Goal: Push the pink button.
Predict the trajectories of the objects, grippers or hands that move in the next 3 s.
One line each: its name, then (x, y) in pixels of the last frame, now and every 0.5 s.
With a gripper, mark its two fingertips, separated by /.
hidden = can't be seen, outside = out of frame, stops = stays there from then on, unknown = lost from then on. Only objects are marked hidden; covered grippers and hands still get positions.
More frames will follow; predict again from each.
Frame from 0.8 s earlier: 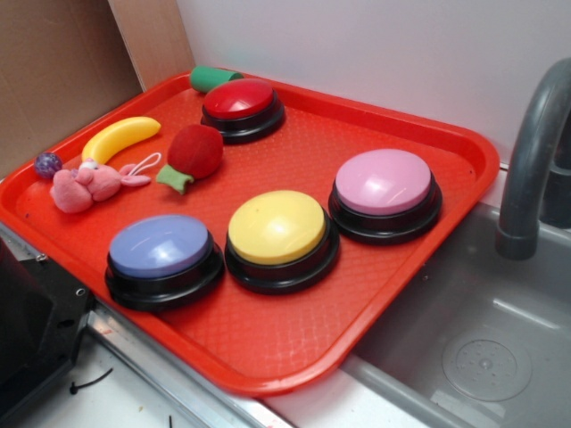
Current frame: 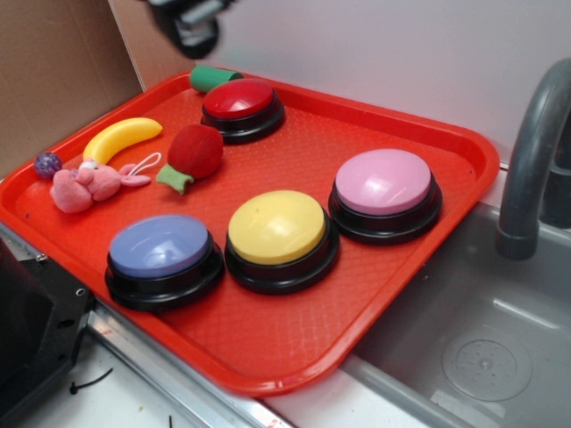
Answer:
robot's right gripper: outside/(213, 36) (323, 53)/(350, 98) (348, 118)/(370, 160) (371, 154)/(387, 201) (354, 146)/(367, 194) (321, 90)/(334, 137) (288, 66)/(304, 108)

